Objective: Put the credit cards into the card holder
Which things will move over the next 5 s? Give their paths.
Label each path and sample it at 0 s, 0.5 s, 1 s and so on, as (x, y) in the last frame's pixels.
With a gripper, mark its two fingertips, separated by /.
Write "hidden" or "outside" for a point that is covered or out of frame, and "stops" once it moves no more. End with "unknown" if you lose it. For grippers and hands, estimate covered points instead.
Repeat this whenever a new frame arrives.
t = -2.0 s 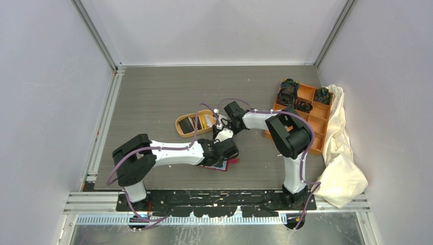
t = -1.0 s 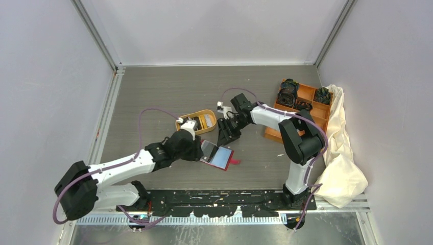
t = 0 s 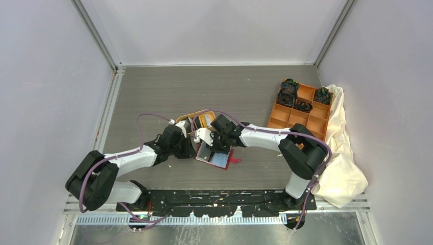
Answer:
red card holder: (214, 155) (216, 152) (217, 152) (218, 151) (219, 149) (219, 149) (219, 149) (219, 149) (221, 148) (223, 147) (225, 146)
robot's left gripper: (194, 154)/(196, 154) (198, 154)/(201, 153) (198, 156)/(200, 156) (199, 156)/(201, 155) (202, 155)/(204, 155) (197, 157)/(200, 157) (194, 158)/(202, 156) (202, 153)/(209, 150) (205, 153)/(209, 150) (210, 153)/(213, 151) (214, 151)/(214, 150)
robot's right gripper: (217, 151)/(217, 151) (215, 148)/(215, 147) (216, 145)/(216, 144) (220, 148)/(220, 147) (216, 147)/(217, 146) (217, 140)/(218, 139) (217, 147)/(218, 146) stops

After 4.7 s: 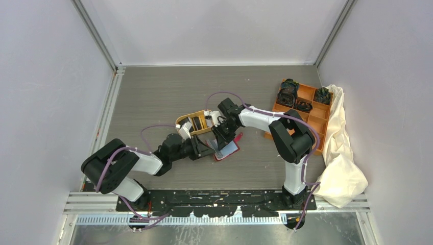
red card holder: (224, 146) (225, 145) (225, 144) (224, 145) (224, 145) (226, 144) (230, 142) (232, 141) (230, 139) stops
robot's left gripper: (213, 152)/(215, 151) (213, 151)/(213, 151) (212, 148)/(214, 148) (200, 157)/(208, 154) (205, 153)/(212, 149) (210, 150)/(216, 147) (215, 145)/(220, 143) (216, 145)/(221, 143) (220, 142)/(225, 140) (223, 141)/(228, 140) (224, 141)/(226, 141)
robot's right gripper: (219, 149)/(220, 149) (221, 141)/(222, 140) (232, 135)/(235, 133) (233, 140)/(237, 138) (233, 141)/(236, 139) (233, 141)/(236, 139) (233, 140)/(237, 138) (242, 133)/(247, 130) (240, 139)/(244, 137) (235, 141)/(238, 140) (239, 127)/(243, 124)

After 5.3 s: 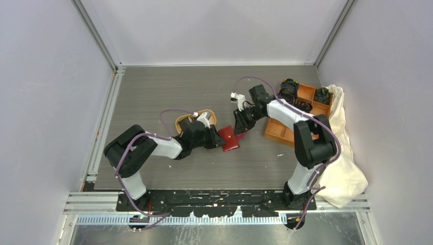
red card holder: (229, 138) (229, 139) (226, 143) (221, 154) (219, 160) (219, 160) (219, 160) (219, 160) (220, 159) (223, 158) (224, 157)
robot's left gripper: (224, 142)/(226, 142) (220, 137)/(225, 137) (210, 144)/(214, 149) (206, 153)/(210, 158) (207, 150)/(211, 155) (210, 149)/(213, 153) (214, 152)/(217, 155) (210, 147)/(215, 152) (212, 152)/(214, 154) stops
robot's right gripper: (235, 134)/(236, 133) (235, 140)/(237, 138) (232, 144)/(233, 142) (227, 158)/(227, 155) (232, 138)/(233, 130) (229, 146)/(234, 137) (230, 149)/(235, 141) (230, 152)/(235, 144) (230, 152)/(235, 144) (232, 149)/(238, 142) (229, 141)/(234, 137)

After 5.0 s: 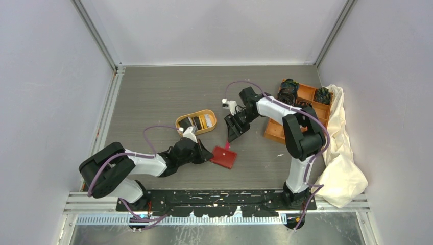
robot's right gripper: (229, 141)/(234, 137) (228, 140)/(230, 139) (229, 140)/(229, 140) (229, 143)/(229, 143) (227, 155)/(227, 154) (225, 152)/(225, 152) (223, 154)/(223, 154) (223, 155)/(223, 155) (223, 156)/(223, 156) (223, 159)/(223, 159) (224, 161)/(224, 157)

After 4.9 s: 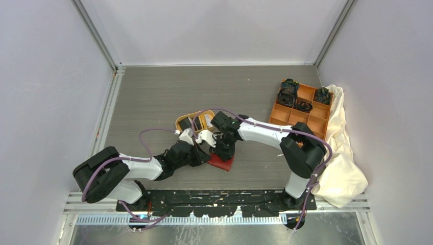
robot's right gripper: (224, 160)/(224, 157) (225, 156)/(226, 146) (224, 156)/(227, 146) (224, 148)/(224, 147) (224, 148)/(224, 147) (224, 148)/(224, 148) (223, 151)/(223, 151) (222, 155)/(222, 155) (222, 156)/(222, 156) stops

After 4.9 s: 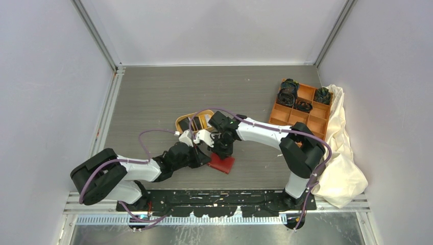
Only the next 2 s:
robot's left gripper: (210, 158)/(210, 158) (209, 159)/(209, 159) (209, 159)/(209, 159) (197, 142)/(209, 144) (171, 123)/(188, 130)
robot's right gripper: (222, 159)/(222, 159) (221, 160)/(221, 160) (220, 168)/(221, 160) (232, 133)/(242, 119) (245, 87)/(264, 81)

